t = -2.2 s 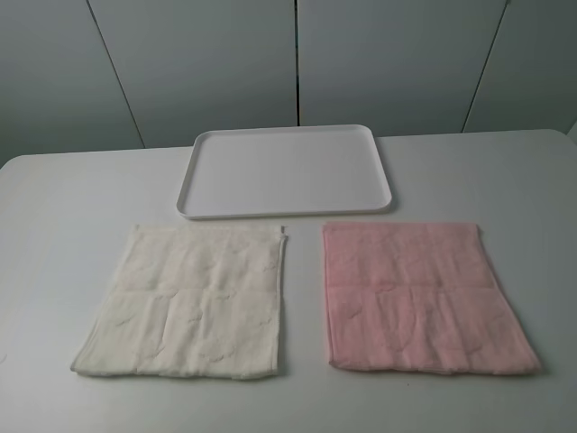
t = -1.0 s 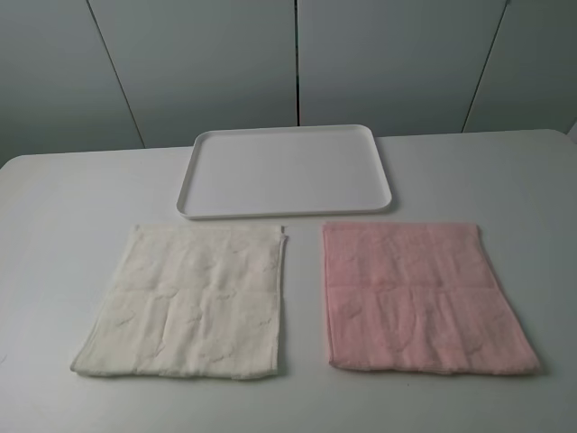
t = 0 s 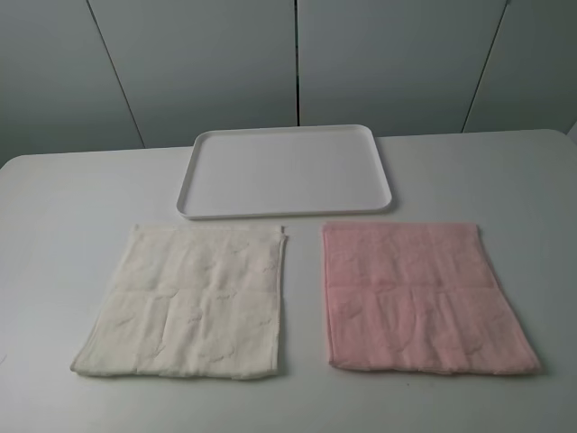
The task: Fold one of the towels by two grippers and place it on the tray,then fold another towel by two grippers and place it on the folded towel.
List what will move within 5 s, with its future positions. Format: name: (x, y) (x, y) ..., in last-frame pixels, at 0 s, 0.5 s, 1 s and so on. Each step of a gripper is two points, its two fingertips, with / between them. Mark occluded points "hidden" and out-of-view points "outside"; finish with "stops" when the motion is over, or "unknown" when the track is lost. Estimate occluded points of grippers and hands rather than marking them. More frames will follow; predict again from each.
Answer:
left gripper: outside outside outside outside (212, 308)/(243, 295) (251, 341)/(279, 326) (316, 398)/(339, 379) (333, 423)/(355, 405) (332, 429)/(352, 412) (337, 429)/(357, 412) (340, 428)/(360, 411)
right gripper: outside outside outside outside (500, 275)/(541, 202) (506, 285)/(543, 212) (515, 302)/(546, 229) (518, 311)/(546, 237) (525, 330)/(540, 255) (536, 355)/(529, 277) (545, 388)/(527, 309)

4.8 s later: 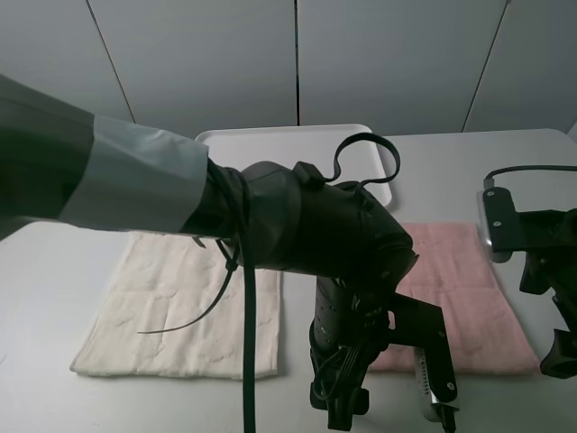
pink towel: (422, 296) (422, 296) (422, 296) (422, 296) (423, 298) (426, 304) (427, 308) (428, 308) (428, 310) (429, 311) (431, 302)
left gripper: (340, 428)/(360, 411) (340, 428)/(360, 411) (338, 429)/(358, 412) (337, 430)/(357, 412) (337, 430)/(357, 413) (336, 430)/(356, 413) (340, 430)/(359, 412) (345, 428)/(362, 407) (349, 428)/(360, 401) (354, 426)/(361, 395) (359, 403)/(363, 374)
right gripper: (542, 369)/(522, 289) (548, 408)/(533, 330) (529, 407)/(527, 346) (527, 411)/(532, 356) (524, 405)/(532, 360) (520, 382)/(526, 360) (517, 364)/(520, 356) (517, 364)/(520, 356) (517, 364)/(520, 356) (517, 364)/(520, 356) (513, 351)/(517, 342)

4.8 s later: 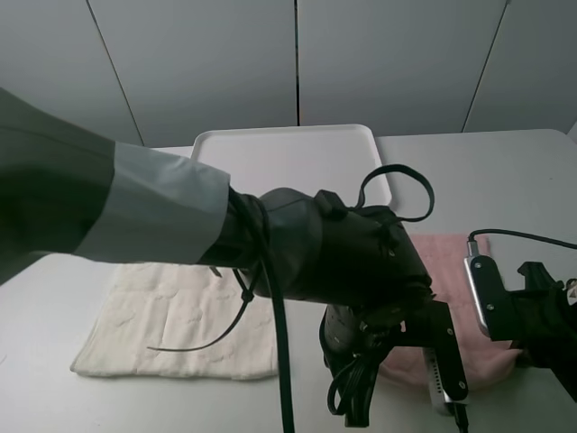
pink towel: (430, 310) (432, 291) (430, 270) (424, 255) stops
left gripper: (357, 426)/(363, 396) (361, 369)/(362, 342) (372, 322)/(366, 297) (380, 284)/(370, 265) (372, 254)/(361, 245) (361, 236)/(346, 235) (353, 240)/(317, 228) (346, 249)/(298, 232) (342, 257)/(293, 243) stops
right gripper: (516, 364)/(519, 355) (509, 332)/(513, 322) (505, 299)/(509, 286) (489, 271)/(495, 260) (471, 253)/(470, 241) (471, 234)/(459, 218) (470, 233)/(508, 232) (466, 244)/(532, 250) (462, 254)/(527, 260) (465, 248)/(529, 257) (471, 253)/(532, 264)

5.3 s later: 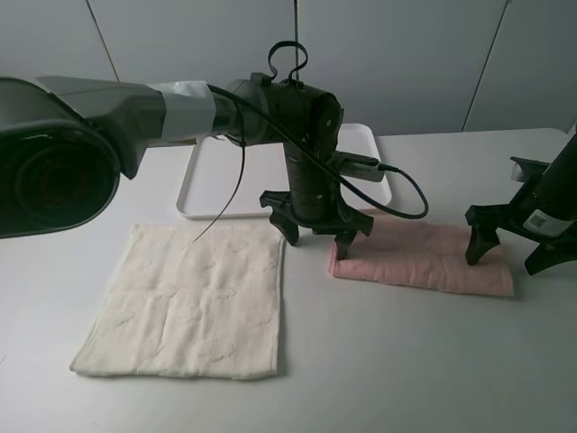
pink towel: (421, 255) (421, 255) (420, 253) (420, 253) (417, 251) (403, 248) (390, 248) (376, 247) (371, 246) (367, 245) (363, 247)
left gripper: (341, 259)/(293, 245) (341, 259)/(293, 245) (340, 260)/(293, 245) (341, 261)/(294, 245) (341, 261)/(295, 245) (340, 262)/(294, 246) (339, 262)/(293, 246) (338, 262)/(292, 245) (334, 261)/(289, 245) (338, 225)/(291, 218) (337, 195)/(291, 191)
right gripper: (471, 263)/(529, 273) (469, 263)/(520, 269) (466, 264)/(499, 259) (470, 264)/(481, 258) (466, 251)/(474, 246) (435, 237)/(442, 234) (407, 231)/(413, 231) (379, 224)/(384, 229) (376, 223)/(380, 228) (376, 222)/(380, 227) (352, 220)/(366, 235)

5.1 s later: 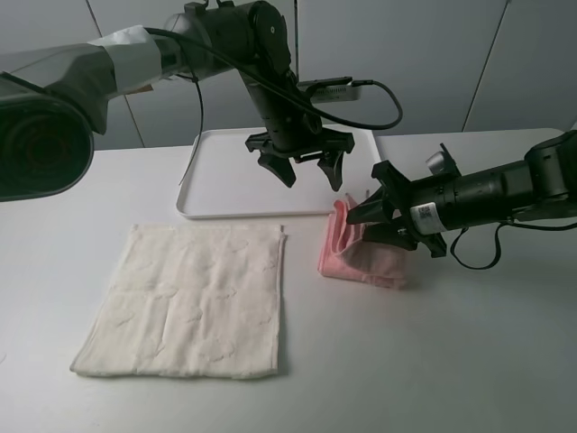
pink towel: (362, 247) (362, 246) (362, 246) (362, 246) (363, 248) (363, 230) (348, 179) (303, 126) (255, 96) (249, 108) (265, 140)
left gripper: (336, 190)/(290, 187) (328, 183)/(283, 182) (329, 184)/(284, 182) (331, 184)/(288, 182) (333, 183)/(290, 182) (315, 163)/(274, 160) (261, 152)/(223, 151) (200, 168)/(163, 168) (179, 187)/(142, 188) (183, 193)/(145, 195) (184, 192)/(147, 194)
right gripper: (347, 219)/(363, 236) (350, 211)/(375, 240) (389, 221)/(417, 247) (382, 237)/(410, 261) (382, 246)/(395, 257) (380, 227)/(386, 232) (362, 168)/(367, 173) (316, 112)/(322, 116) (271, 80)/(279, 87) (261, 90)/(276, 103) (267, 119)/(292, 138)

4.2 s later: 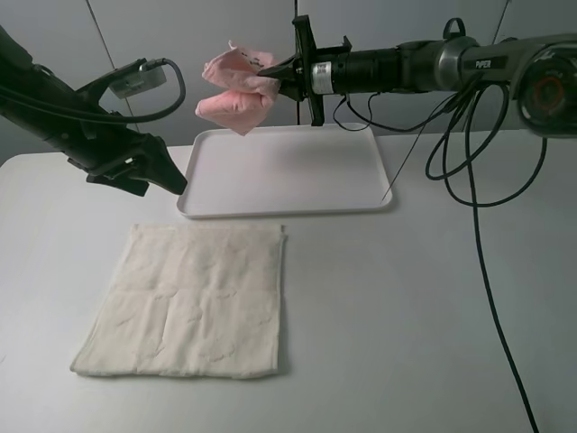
pink towel: (239, 88) (255, 120) (271, 153) (280, 170) (279, 169) (279, 169) (279, 169) (279, 169) hidden (279, 169) hidden
left gripper: (182, 193)/(144, 195) (184, 192)/(146, 194) (185, 192)/(148, 194) (185, 192)/(148, 195) (164, 197)/(132, 195) (126, 214)/(102, 204) (94, 261)/(101, 256) (58, 317)/(115, 317) (35, 358)/(96, 350) (8, 418)/(73, 403) (12, 431)/(77, 413)
right gripper: (258, 73)/(267, 82) (263, 102)/(282, 117) (269, 130)/(298, 153) (281, 122)/(319, 142) (310, 100)/(352, 103) (332, 155)/(364, 142) (303, 250)/(326, 229) (272, 303)/(301, 284) (257, 334)/(284, 318) (247, 387)/(269, 373) (239, 395)/(260, 381)

